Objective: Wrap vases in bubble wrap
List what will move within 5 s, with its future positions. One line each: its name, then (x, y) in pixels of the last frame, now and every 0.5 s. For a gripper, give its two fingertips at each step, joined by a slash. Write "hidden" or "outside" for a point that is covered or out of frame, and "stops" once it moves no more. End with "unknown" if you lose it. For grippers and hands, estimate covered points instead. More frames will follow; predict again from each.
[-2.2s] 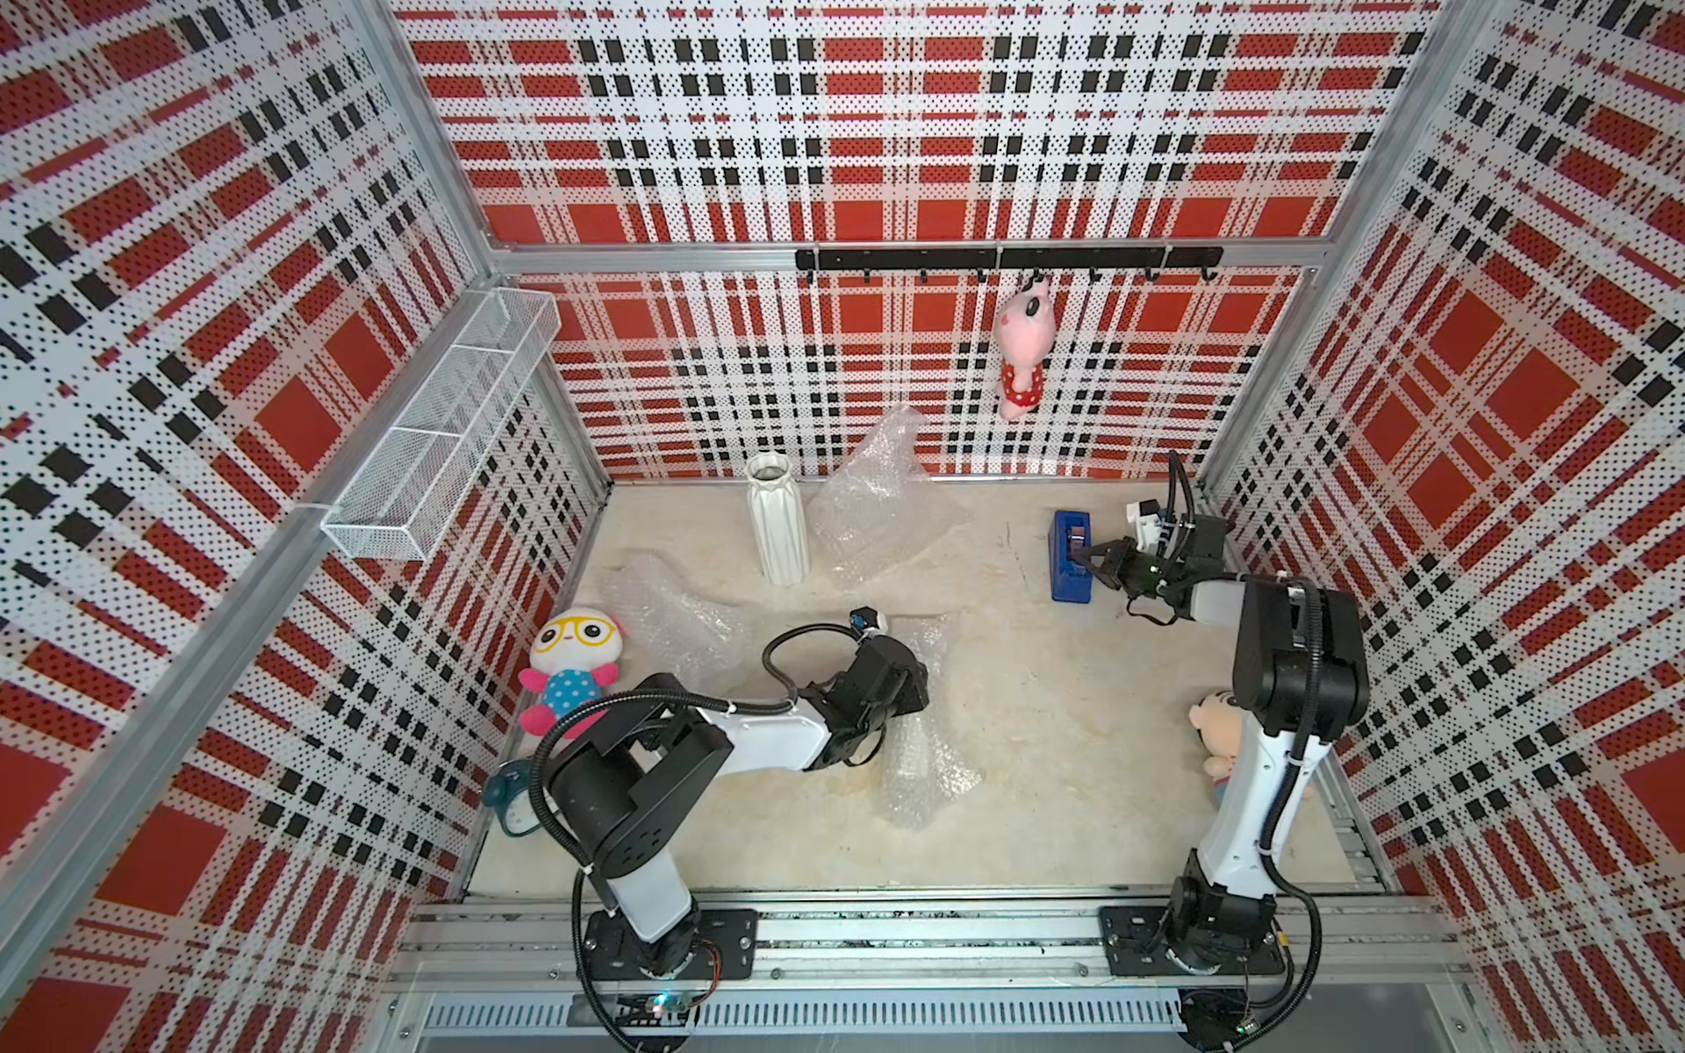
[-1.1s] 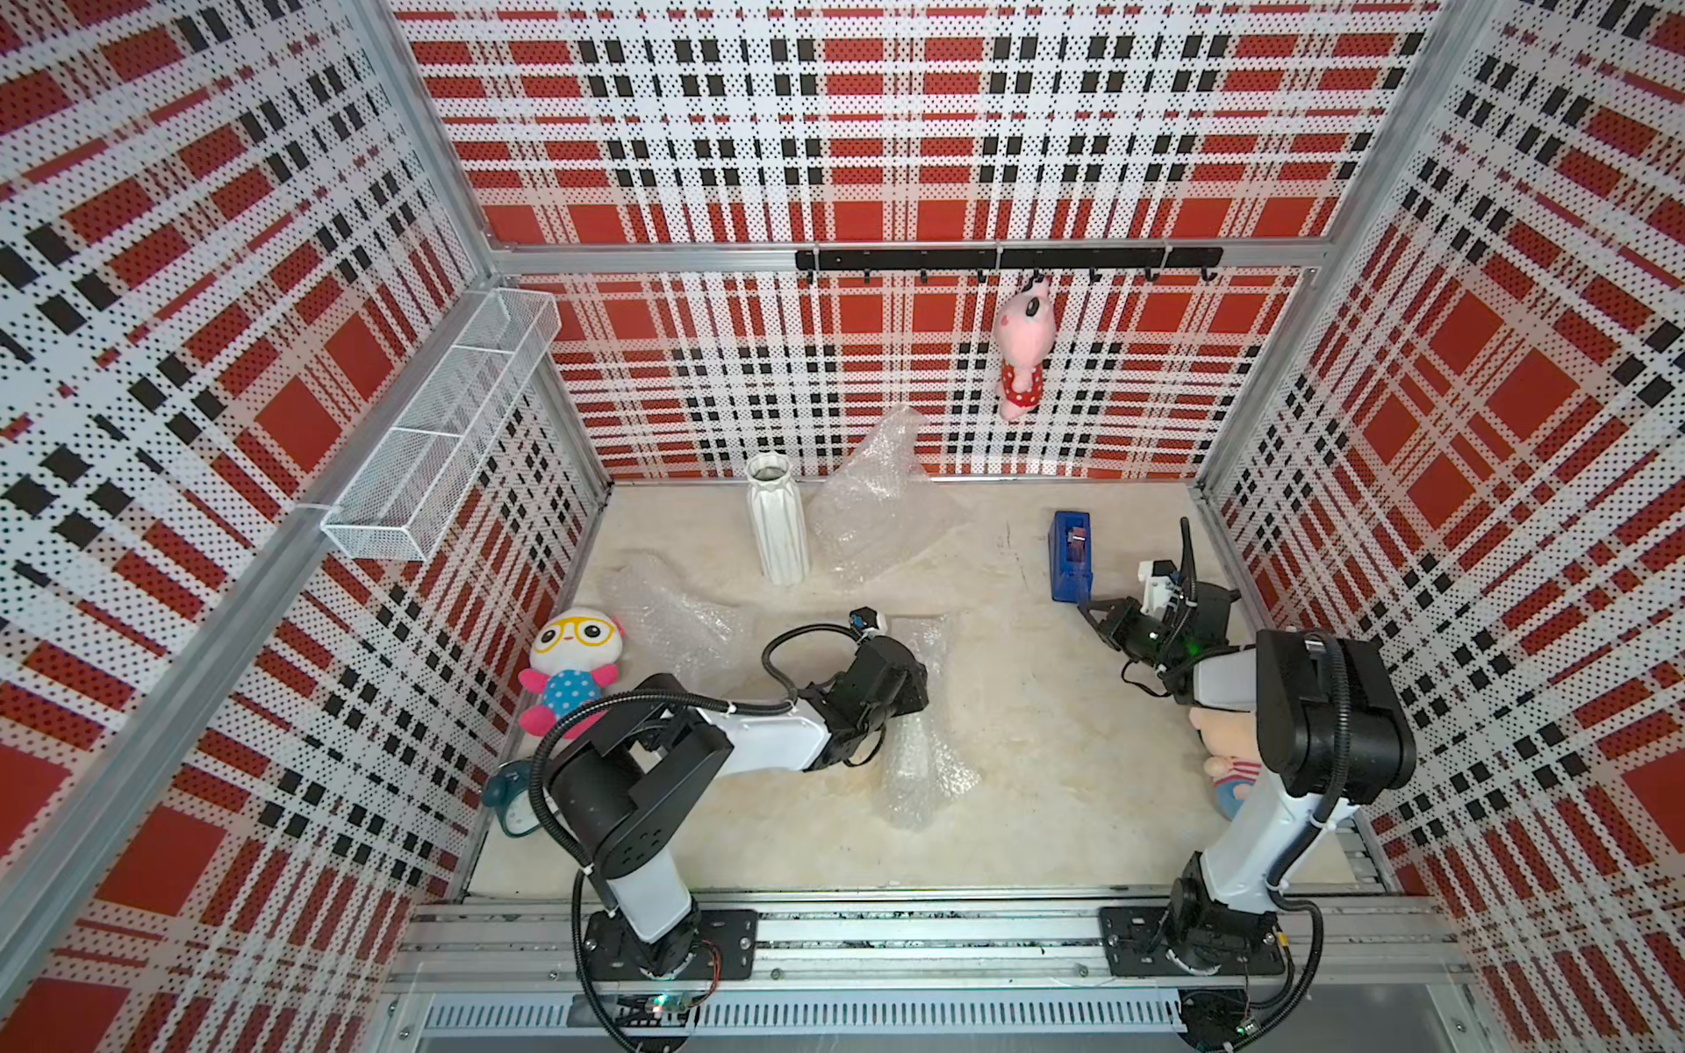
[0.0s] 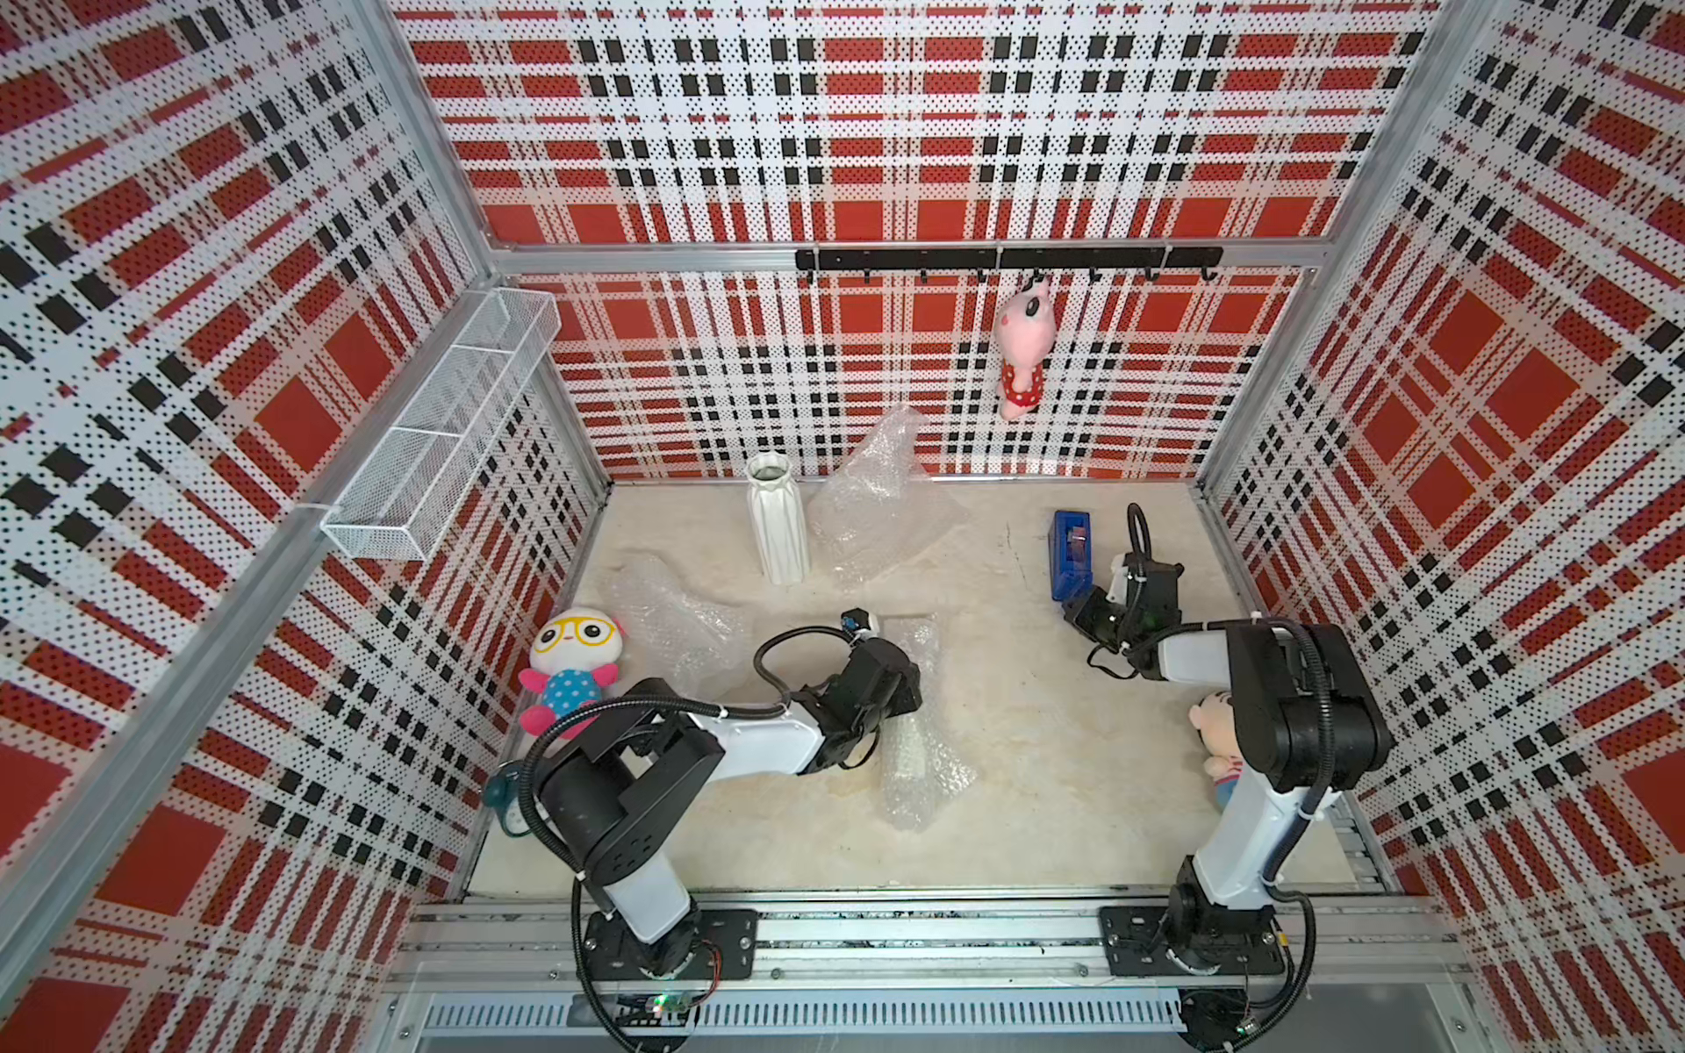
robot's left gripper: (888, 677)/(915, 670) (881, 676)/(906, 668) (877, 675)/(902, 667) (872, 674)/(897, 666) (875, 674)/(900, 667) (901, 668)/(926, 668) (915, 671)/(939, 675) stops
robot's right gripper: (1064, 605)/(1065, 606) (1057, 603)/(1058, 604) (1060, 608)/(1061, 609) (1035, 633)/(1036, 634) (1025, 634)/(1027, 634) (981, 678)/(983, 678) (951, 728)/(952, 727) (957, 714)/(958, 713) (963, 698)/(963, 698) (955, 689)/(956, 689) (946, 684)/(949, 682)

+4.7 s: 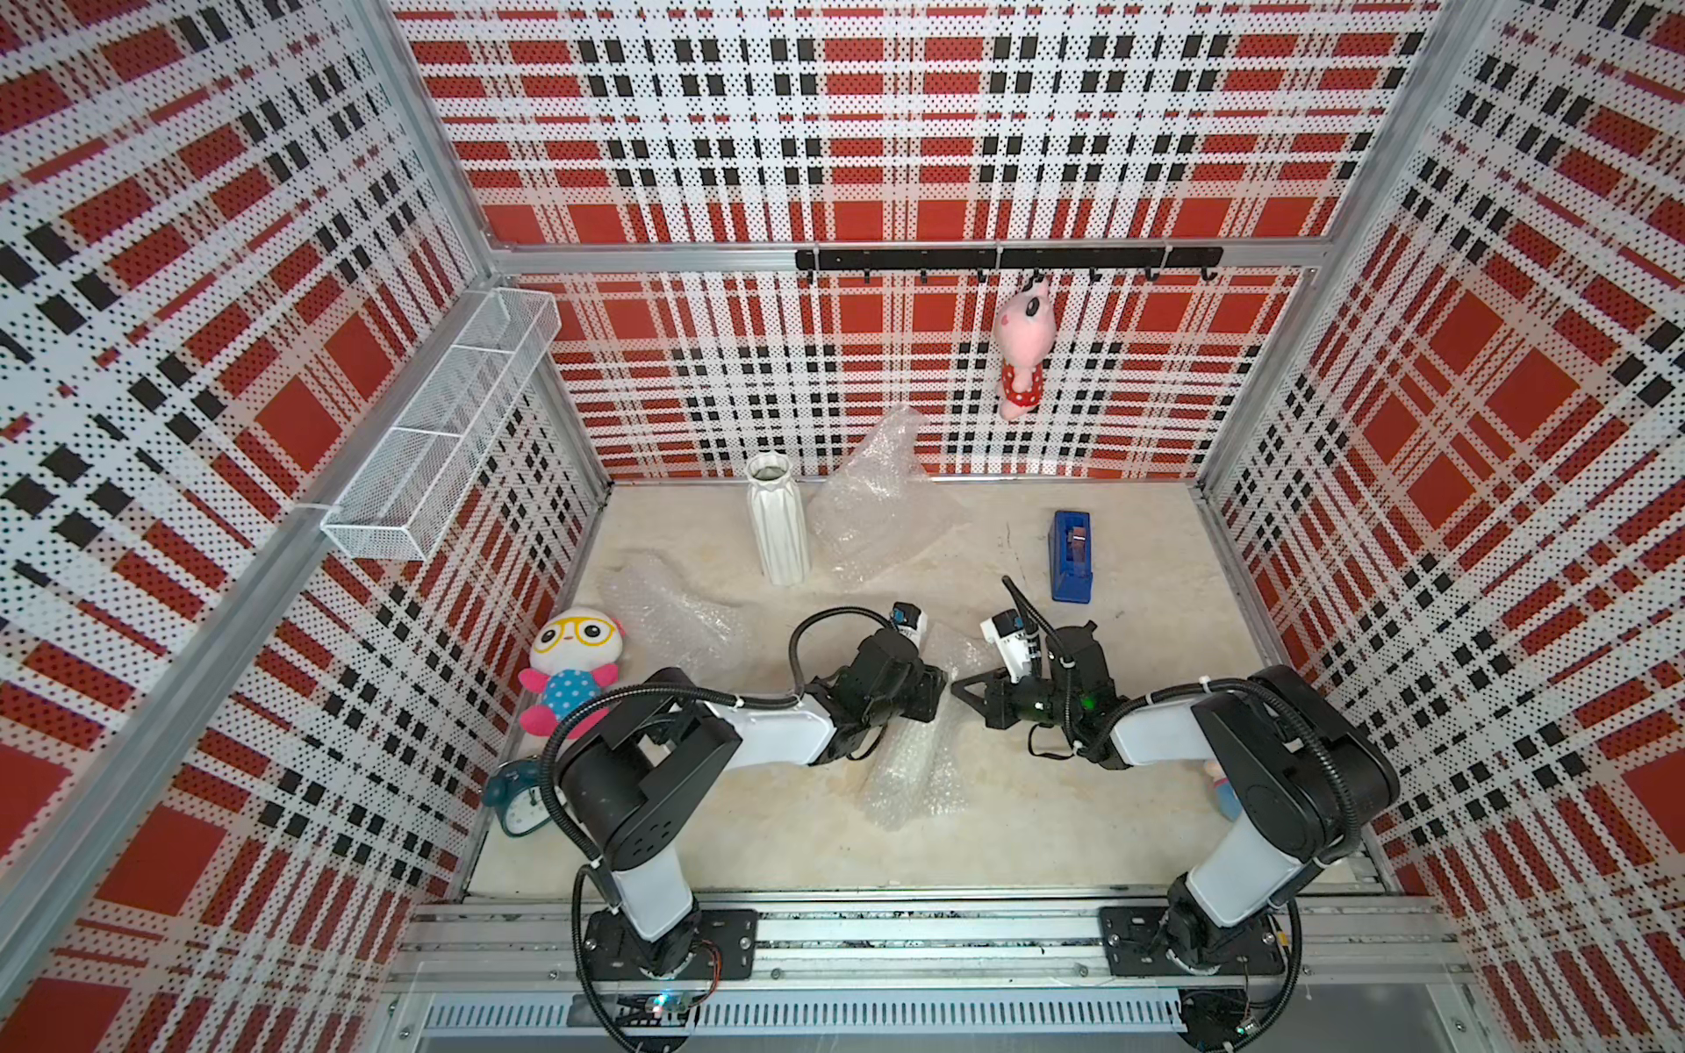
robot's left gripper: (925, 675)/(948, 680) (918, 676)/(938, 679) (912, 680)/(937, 684) (906, 669)/(941, 671) (900, 665)/(937, 665) (884, 685)/(936, 690) (895, 707)/(954, 719) (894, 714)/(947, 725) (896, 712)/(933, 719) stops
robot's right gripper: (953, 688)/(954, 688) (943, 682)/(949, 679) (939, 678)/(950, 672) (937, 679)/(947, 674) (936, 679)/(944, 675) (933, 680)/(941, 675) (931, 679)/(939, 674) (930, 678)/(938, 673) (928, 672)/(940, 666) (950, 658)/(962, 653) (959, 688)/(971, 684)

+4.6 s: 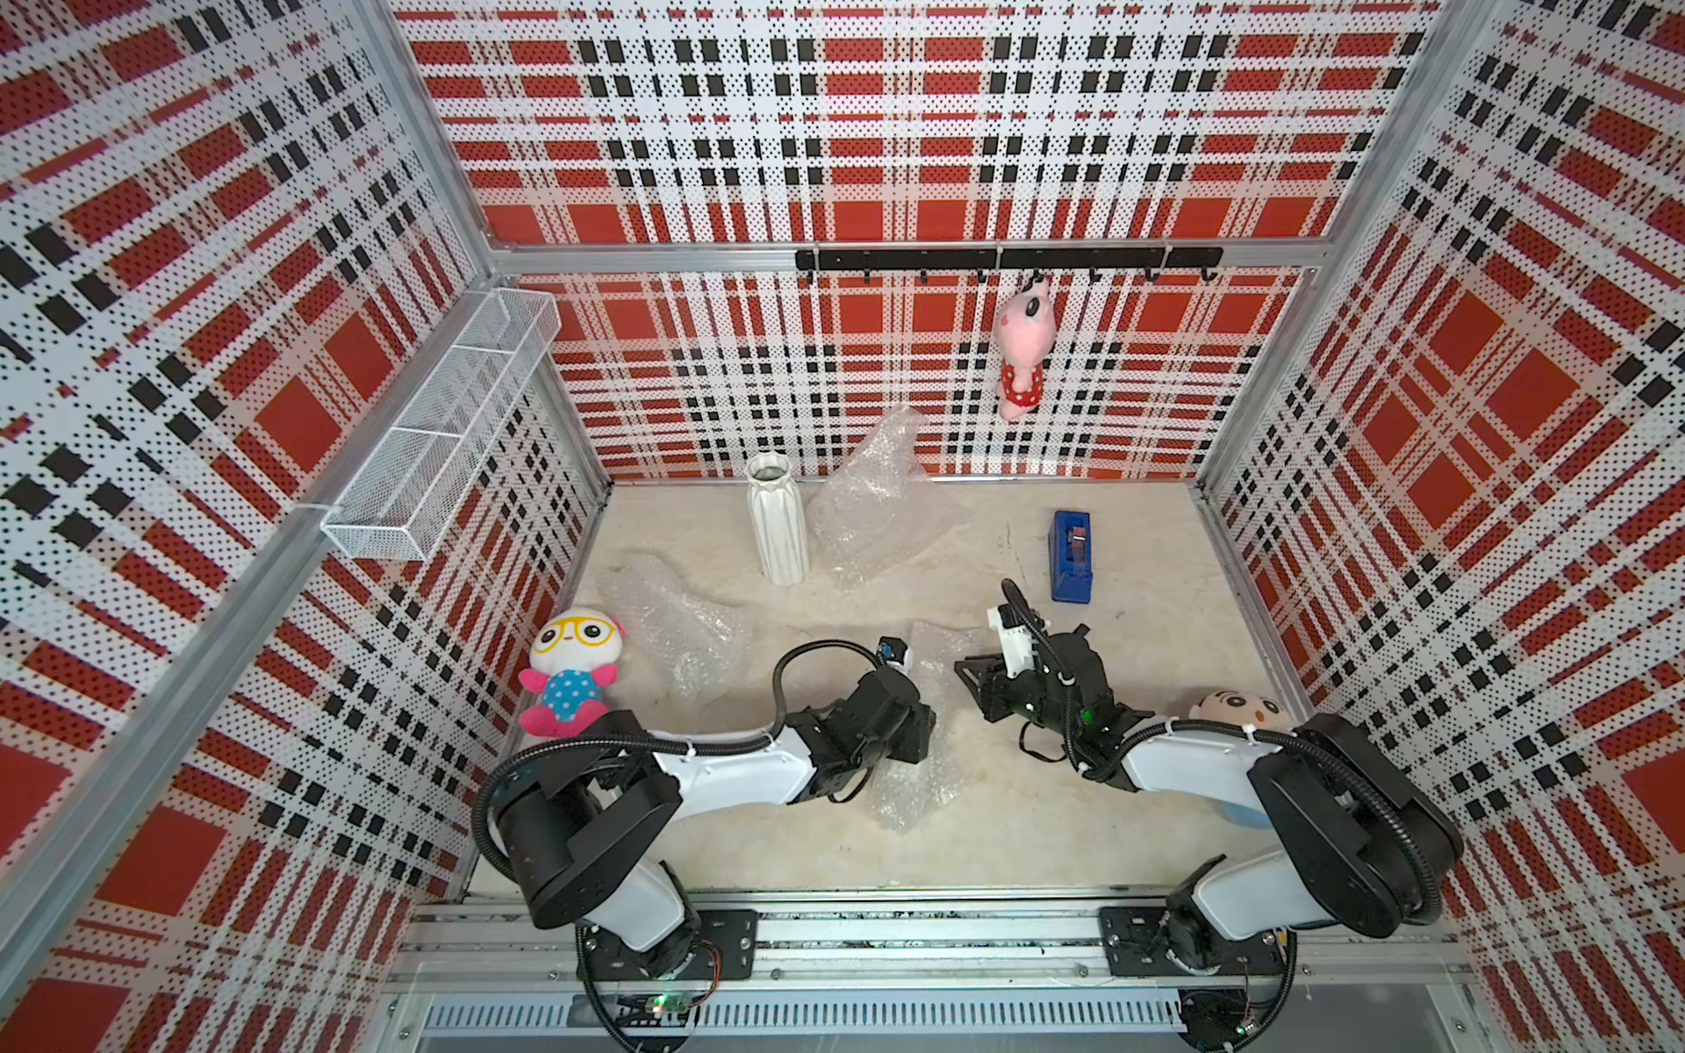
robot's right gripper: (955, 666)/(966, 662) (957, 690)/(969, 687) (957, 694)/(970, 692) (959, 683)/(976, 679) (951, 708)/(966, 704) (947, 677)/(974, 671) (941, 663)/(973, 657) (937, 656)/(974, 647) (921, 649)/(960, 639) (947, 660)/(985, 651) (944, 683)/(980, 674)

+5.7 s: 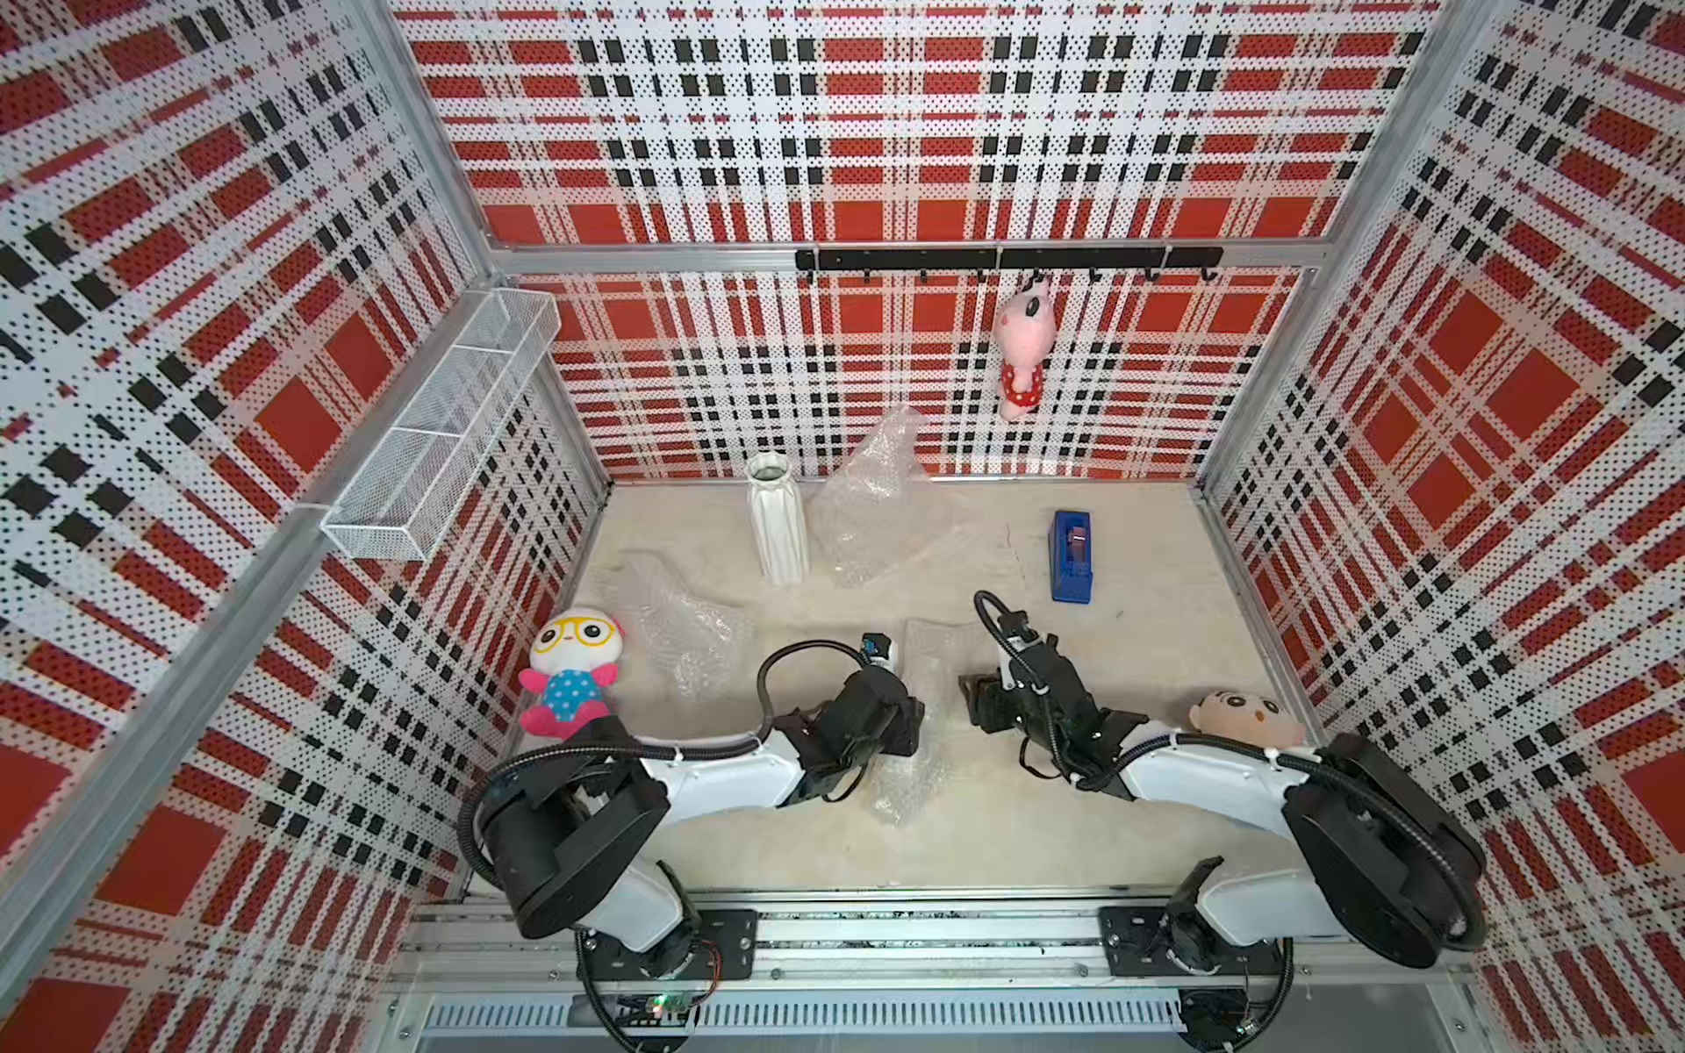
bubble-wrapped white vase: (914, 721) (906, 719) (900, 719) (906, 719) (869, 706) (780, 641) (712, 564) (740, 573) (750, 587) stops
robot's left gripper: (892, 707)/(919, 709) (869, 709)/(901, 709) (857, 702)/(914, 698) (877, 711)/(930, 713) (857, 712)/(895, 711) (747, 642)/(784, 624) (686, 589)/(714, 561) (708, 596)/(739, 564) (681, 564)/(722, 520) (634, 578)/(675, 535) (654, 598)/(694, 559)
robot's right gripper: (962, 679)/(999, 672) (952, 693)/(986, 686) (929, 706)/(960, 698) (929, 705)/(960, 697) (943, 682)/(980, 673) (980, 675)/(1022, 667) (990, 675)/(1034, 667) (997, 674)/(1044, 667) (966, 632)/(1012, 624) (886, 567)/(930, 557) (861, 552)/(899, 544)

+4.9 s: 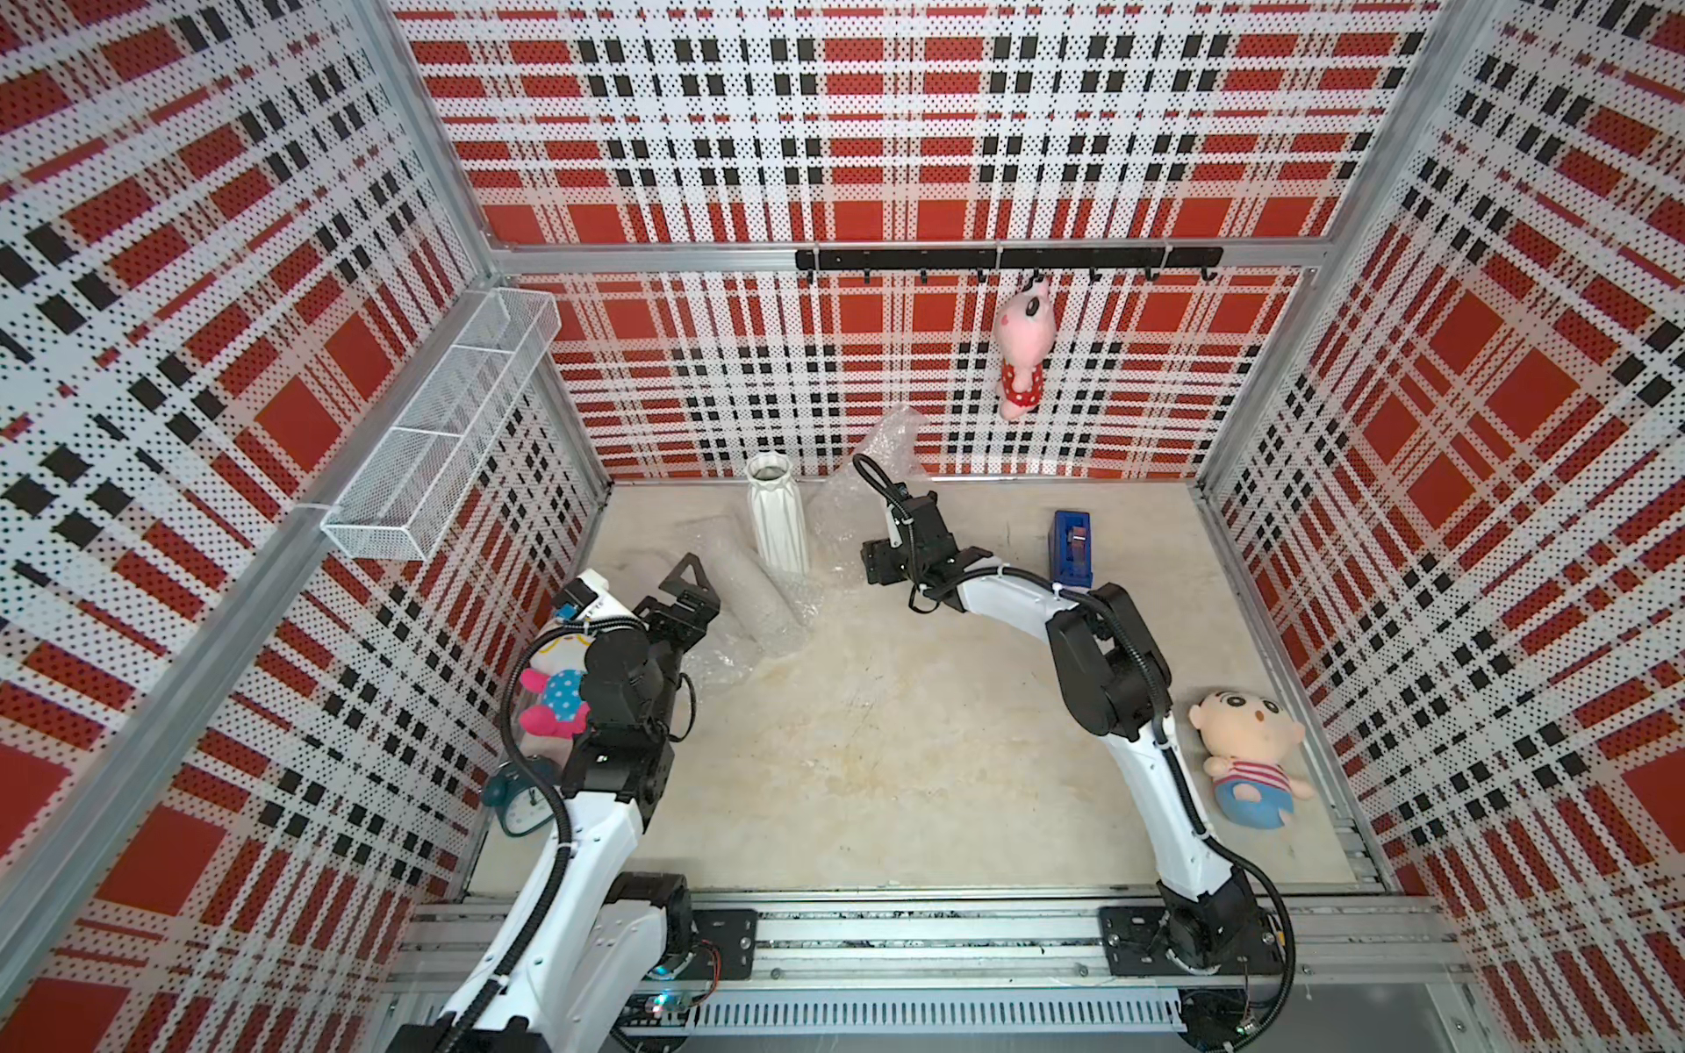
clear bubble wrap sheet: (879, 505) (889, 517) (918, 568) (952, 642) (961, 657) (969, 672) (974, 682) (974, 682) (967, 677) (949, 676) (913, 661)
robot's left gripper: (651, 598)/(692, 558) (656, 596)/(697, 557) (778, 596)/(834, 577) (852, 638)/(908, 636) (867, 671)/(905, 673) (871, 642)/(926, 647) (961, 681)/(1010, 707) (958, 704)/(1007, 733) (952, 702)/(967, 709) (931, 683)/(932, 683) (844, 711)/(860, 712)
robot's right gripper: (863, 552)/(903, 544) (874, 562)/(881, 561) (936, 633)/(938, 633) (969, 731)/(985, 726) (997, 689)/(1026, 686) (1008, 696)/(1039, 696) (1027, 709)/(1058, 714) (1019, 701)/(1048, 706) (1022, 701)/(1051, 705) (1019, 692)/(1047, 694) (985, 599)/(1007, 597)

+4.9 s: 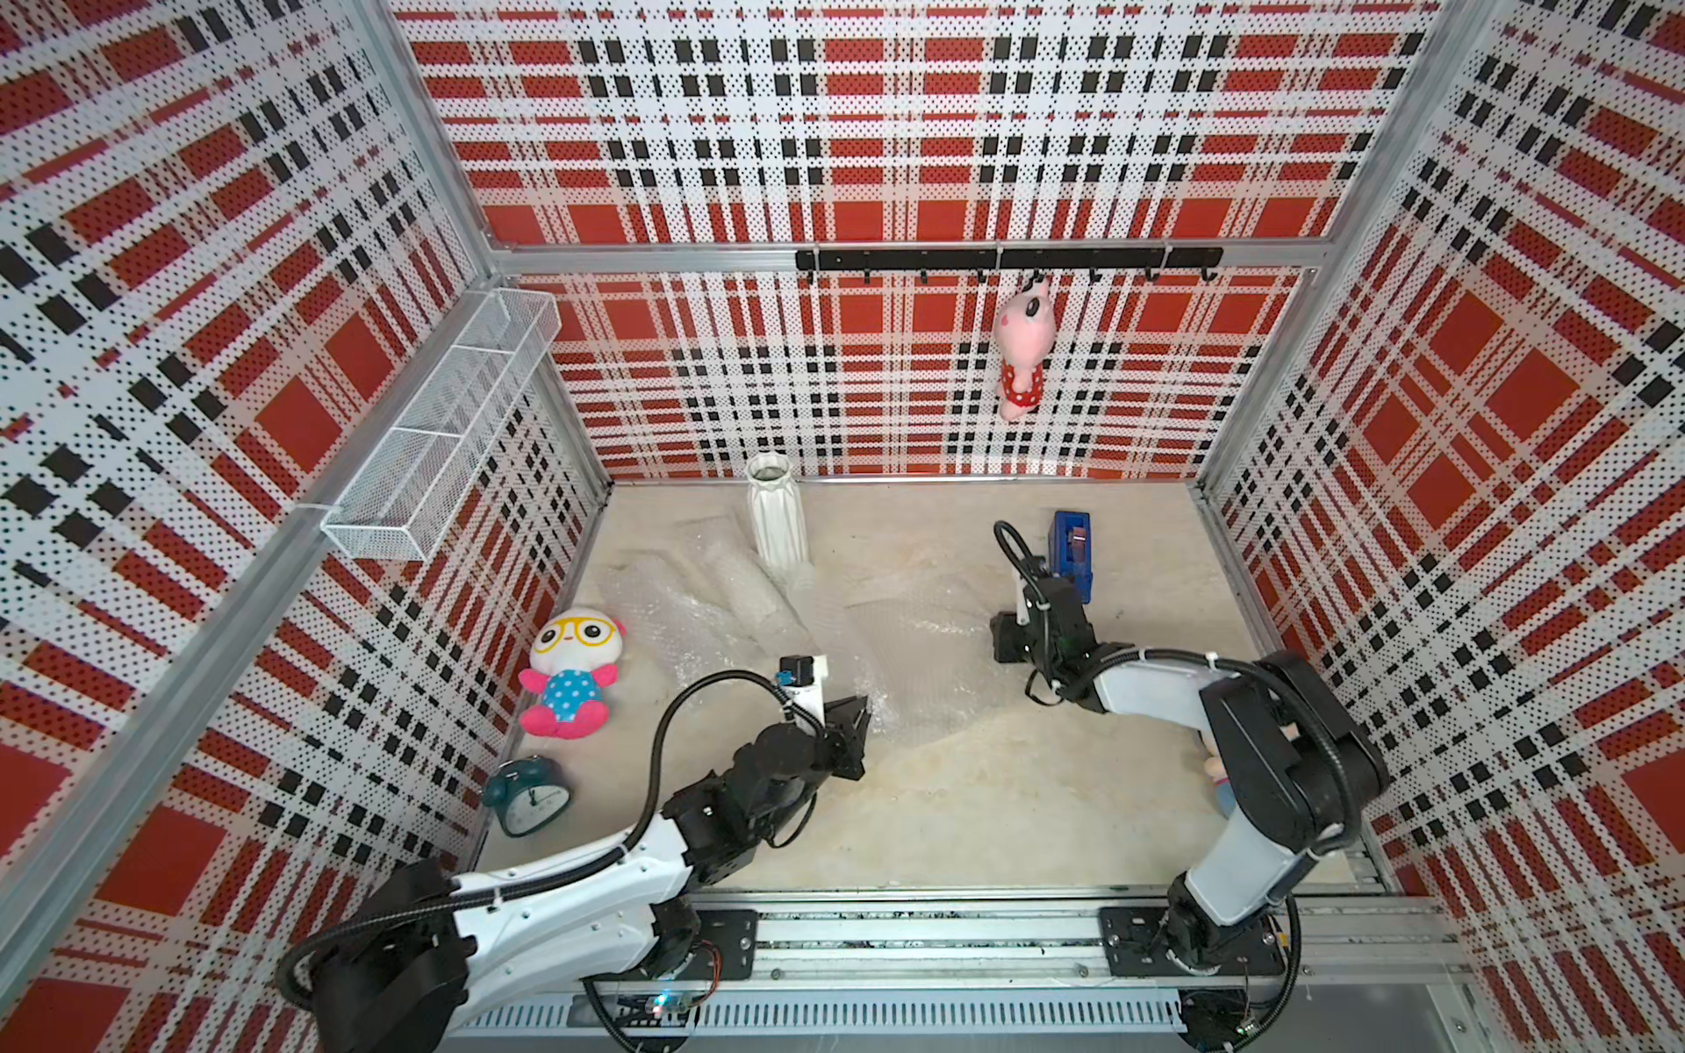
robot's left gripper: (862, 698)/(871, 699) (770, 688)/(808, 686) (803, 588)/(846, 580) (853, 736)/(892, 742) (847, 665)/(887, 662) (828, 656)/(865, 653) (902, 738)/(940, 742) (869, 648)/(920, 642) (741, 461)/(805, 431) (729, 464)/(790, 449) (738, 468)/(795, 457)
robot's right gripper: (994, 621)/(1014, 621) (987, 587)/(1021, 580) (954, 687)/(988, 679) (982, 635)/(1015, 632) (993, 616)/(1028, 613) (986, 644)/(1022, 645) (985, 602)/(1022, 601) (1000, 596)/(1038, 595) (1019, 597)/(1069, 606) (1028, 615)/(1083, 624) (1029, 618)/(1083, 627)

